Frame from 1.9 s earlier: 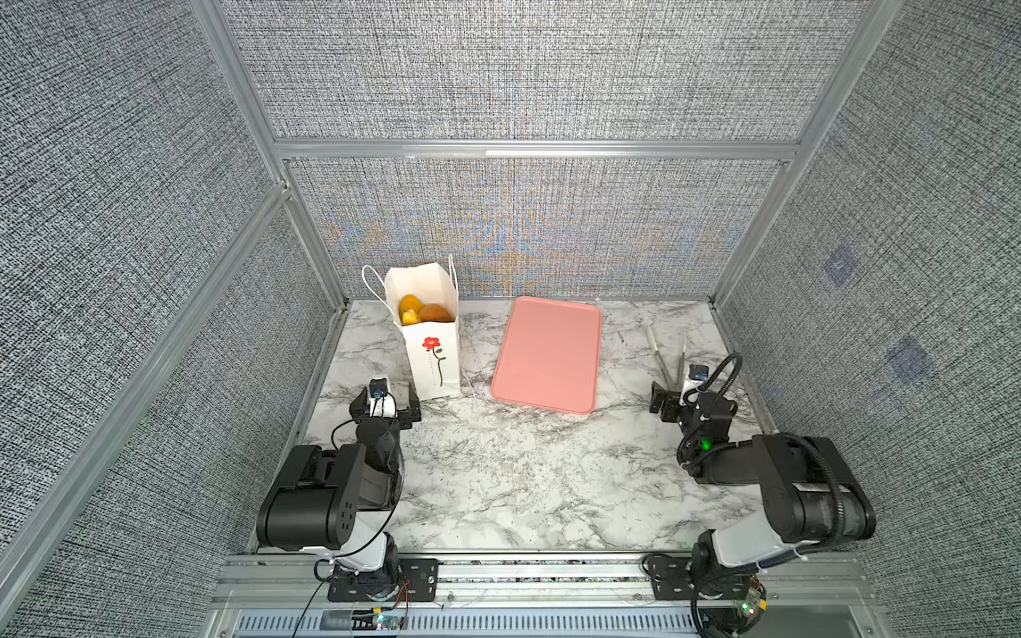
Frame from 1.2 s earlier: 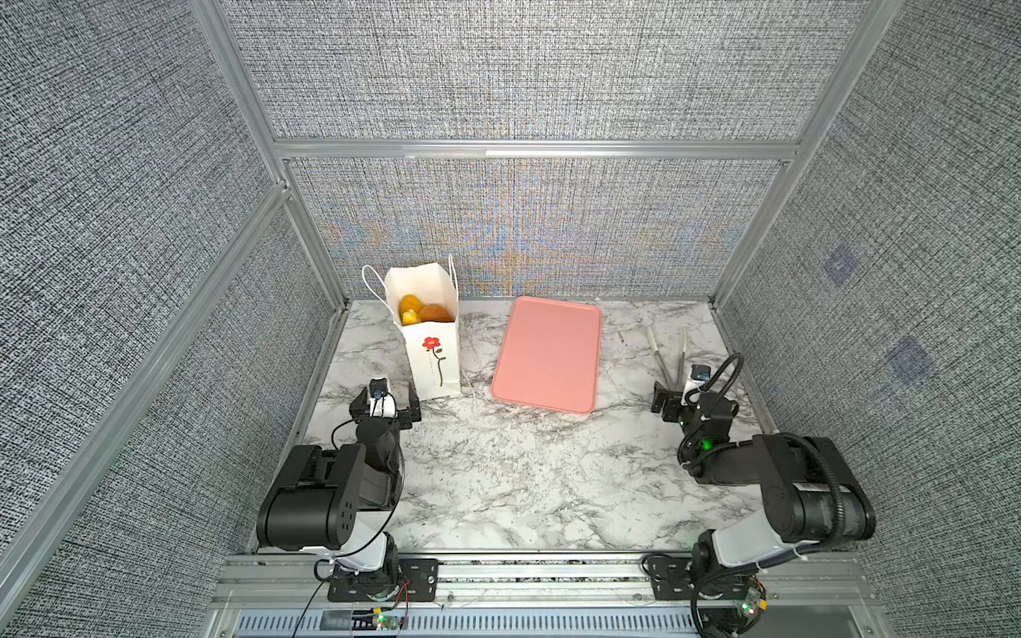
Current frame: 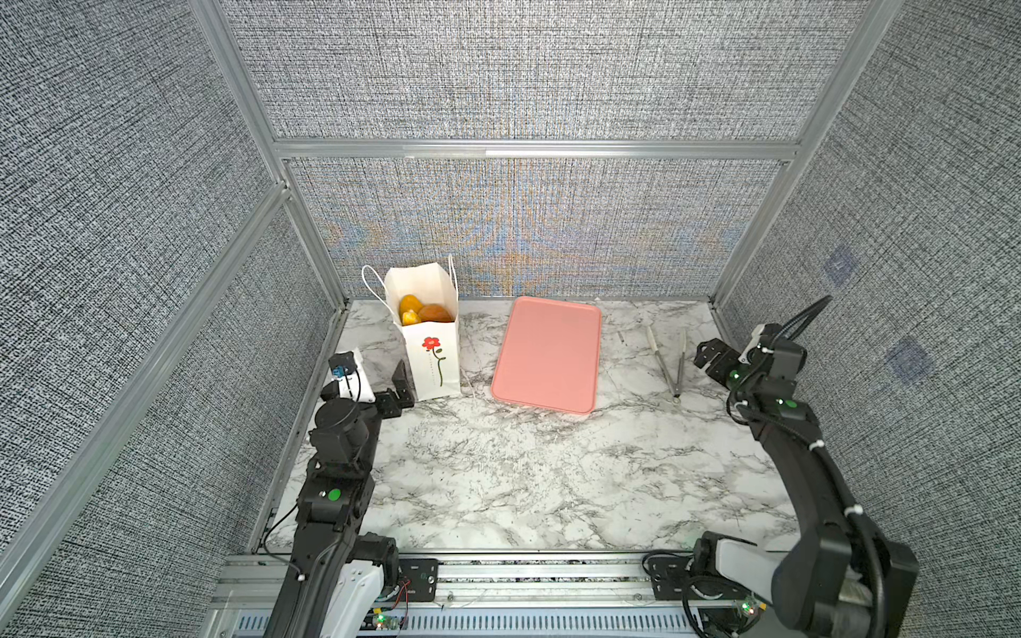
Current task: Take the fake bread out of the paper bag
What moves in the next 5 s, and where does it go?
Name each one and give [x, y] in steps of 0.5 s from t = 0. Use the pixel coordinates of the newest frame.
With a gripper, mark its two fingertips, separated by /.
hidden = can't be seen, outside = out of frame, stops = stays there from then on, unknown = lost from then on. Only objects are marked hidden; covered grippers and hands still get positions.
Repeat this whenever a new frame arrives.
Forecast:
robot's left gripper: [352, 370]/[400, 363] [388, 396]/[431, 397] [397, 400]/[439, 403] [399, 402]/[441, 405] [406, 404]/[447, 408] [410, 405]/[449, 410] [415, 403]/[455, 410] [419, 403]/[457, 411] [420, 403]/[458, 412] [403, 392]/[445, 396] [353, 324]/[405, 314]
robot's right gripper: [700, 346]/[733, 369] [678, 355]/[710, 372] [666, 376]/[700, 381] [658, 382]/[689, 386] [655, 385]/[690, 388] [659, 379]/[688, 381] [661, 378]/[685, 380] [670, 379]/[686, 380] [676, 358]/[691, 361] [670, 357]/[686, 359] [662, 375]/[675, 377]

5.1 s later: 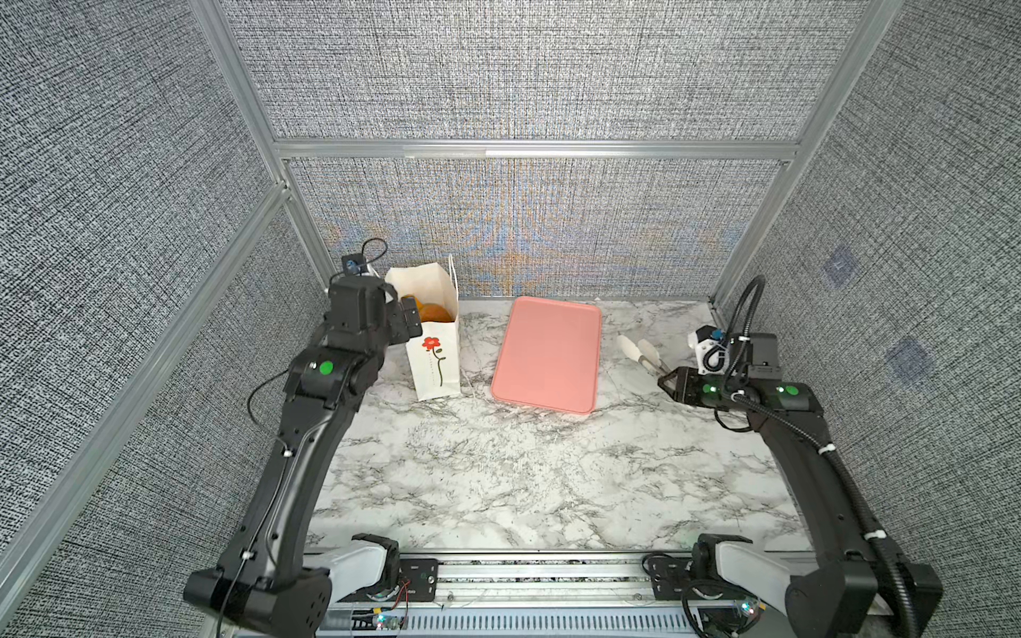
white floral paper bag: [428, 330] [428, 330] [428, 330] [428, 330] [428, 330] [424, 330] [410, 329] [394, 337] [398, 351] [409, 368] [413, 376]
white-tipped metal tongs: [654, 364] [654, 365] [651, 376] [651, 382] [653, 386] [657, 375] [638, 381] [618, 376] [560, 385] [501, 406] [479, 426]
long twisted bread: hidden hidden hidden [415, 332] [415, 332] [413, 333] [402, 332] [402, 347] [409, 370] [414, 391] [412, 402]
round brown bun: [434, 316] [434, 316] [434, 316] [434, 316] [434, 316] [432, 317] [420, 317] hidden hidden [434, 384] [436, 396]
oval golden bread: [412, 308] hidden hidden [412, 308] [412, 308] [412, 308] [412, 303] [414, 320] [430, 341] [443, 363] [447, 376]
robot's left gripper: [353, 314]/[405, 304] [367, 315]/[414, 308] [362, 315]/[401, 310] [371, 305]/[400, 299] [383, 310]/[397, 307] [389, 309]/[390, 309] [377, 297]/[378, 297] [368, 285]/[369, 285] [400, 326]/[401, 326] [414, 353]/[415, 354] [419, 363]/[420, 364]
robot's right gripper: [660, 382]/[673, 385] [662, 386]/[675, 388] [660, 396]/[672, 397] [658, 402]/[670, 402] [659, 402]/[670, 402] [665, 395]/[676, 394] [644, 399]/[652, 400] [631, 384]/[638, 384] [573, 402]/[579, 401] [506, 418]/[512, 417] [491, 437]/[498, 435]

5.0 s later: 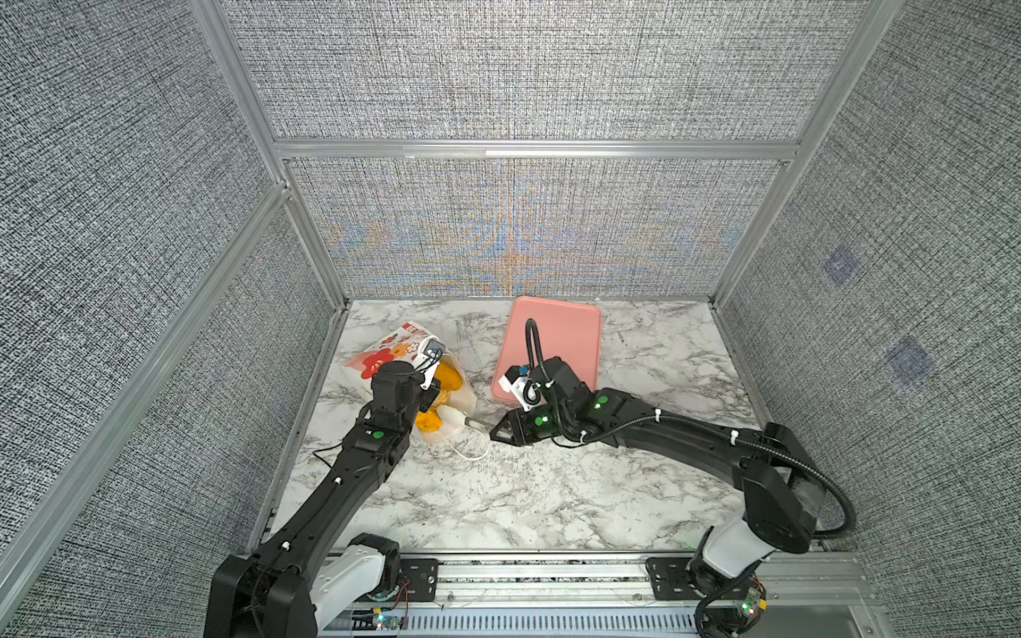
white-tipped metal tongs: [479, 426] [472, 431] [464, 429] [477, 434] [490, 439] [535, 454] [579, 460] [600, 412] [599, 391] [593, 380] [585, 418]
long twisted bread: [412, 402] [412, 402] [412, 404] [420, 410] [429, 417] [468, 419] [514, 409] [558, 365] [568, 350] stops
robot's right gripper: [491, 437]/[498, 435] [488, 440]/[498, 438] [481, 439]/[492, 436] [478, 441]/[483, 439] [506, 446]/[511, 444] [558, 472]/[564, 469] [602, 485]/[607, 484] [613, 423]/[619, 426] [604, 394]/[610, 397] [597, 387]/[610, 393] [602, 377]/[614, 382]

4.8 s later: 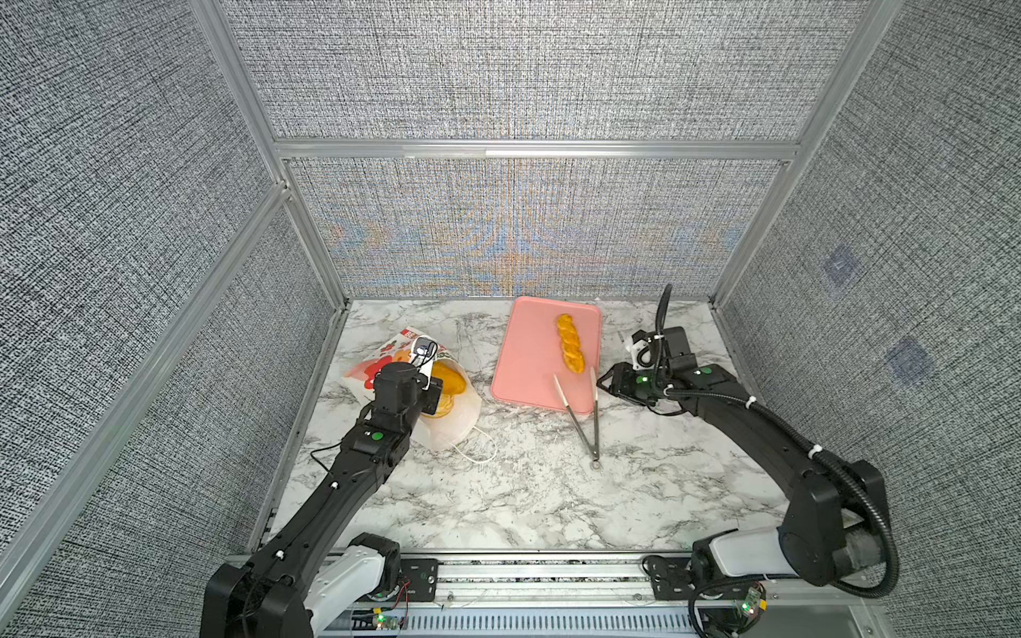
white floral paper bag: [413, 388] [414, 388] [416, 390] [419, 392] [421, 394] [423, 396] [424, 397] stops
white-tipped metal tongs: [584, 415] [588, 422] [591, 420] [594, 417] [592, 399] [588, 373] [576, 358] [562, 359] [574, 354] [602, 354] [598, 360]
oval golden bread: [448, 378] [450, 381] [452, 386] [454, 391] [456, 395] [458, 398] [460, 401] [462, 403] stops
robot's left gripper: [424, 369]/[425, 369] [424, 370]/[426, 371] [424, 371]/[425, 372] [431, 381]/[432, 382] [437, 397]/[437, 398] [439, 399]/[440, 400] [440, 400]/[441, 401] [441, 401]/[441, 401] [441, 401]/[442, 401] stops
robot's right gripper: [598, 383]/[612, 389] [584, 408]/[607, 412] [578, 447]/[607, 445] [589, 438]/[600, 436] [597, 412]/[604, 413] [586, 371]/[592, 372] [576, 366]/[582, 368] [550, 384]/[557, 384] [575, 357]/[582, 358] [599, 363]/[605, 366] [604, 368]/[611, 372]

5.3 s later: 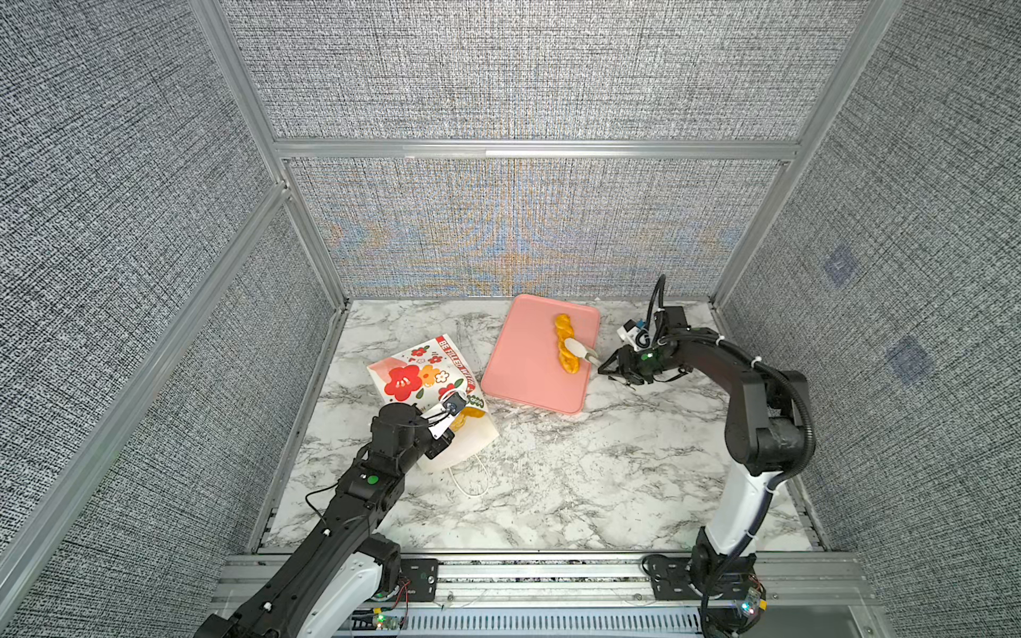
white-tipped metal tongs: [595, 360] [594, 360] [595, 357] [597, 352] [566, 356] [559, 362] [564, 356] [549, 395] [530, 445] [491, 443] [496, 453]
long twisted bread: [566, 343] [565, 342] [566, 338] [585, 329] hidden hidden [542, 341] stops
robot's right gripper: [600, 372]/[609, 376] [595, 372]/[603, 377] [596, 366]/[602, 367] [595, 364]/[603, 362] [571, 363]/[579, 359] [557, 374]/[568, 369] [562, 366]/[574, 364] [569, 418]/[579, 419] [529, 461]/[538, 460] [497, 461]/[508, 453] [513, 467]/[523, 455]

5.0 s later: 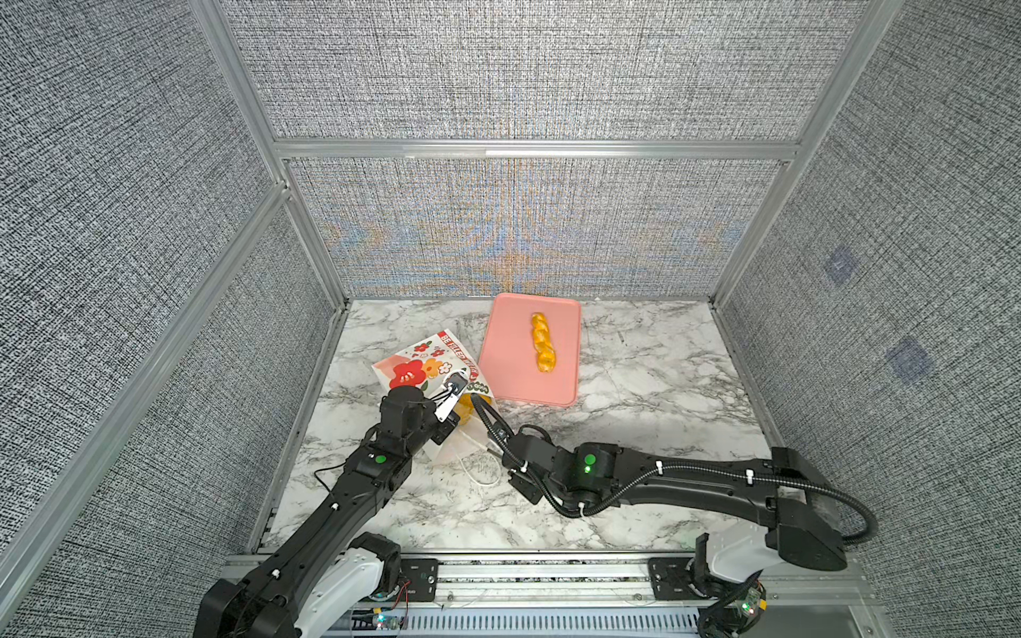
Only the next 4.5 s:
white floral paper bag: [434, 394] [435, 394] [437, 394] [437, 394] [436, 394] [427, 390] [416, 387] [413, 393] stops
white-tipped metal tongs: [496, 453] [495, 450] [490, 439] [475, 432] [474, 431] [506, 434] [539, 421] [554, 371] [545, 368] [555, 366]
round brown bun: [458, 410] [457, 409] [456, 408] [456, 408] [458, 407] [475, 398] [494, 393] [520, 343] stops
oval golden bread: [472, 400] [473, 398] [474, 394] [474, 394] [474, 396] [466, 395] [454, 390] [450, 398] stops
robot's left gripper: [450, 395]/[451, 395] [451, 389]/[452, 390] [452, 388]/[453, 389] [453, 389]/[453, 390] [450, 391]/[451, 391] [444, 386]/[445, 387] [431, 380]/[432, 381] [430, 391]/[431, 391] stops
robot's right gripper: [513, 467]/[523, 455] [511, 464]/[519, 449] [509, 460]/[516, 445] [497, 454]/[503, 440] [502, 446]/[505, 439] [523, 462]/[528, 456] [554, 442]/[559, 438] [550, 384]/[553, 385] [540, 379]/[543, 383] [552, 375]/[560, 383]

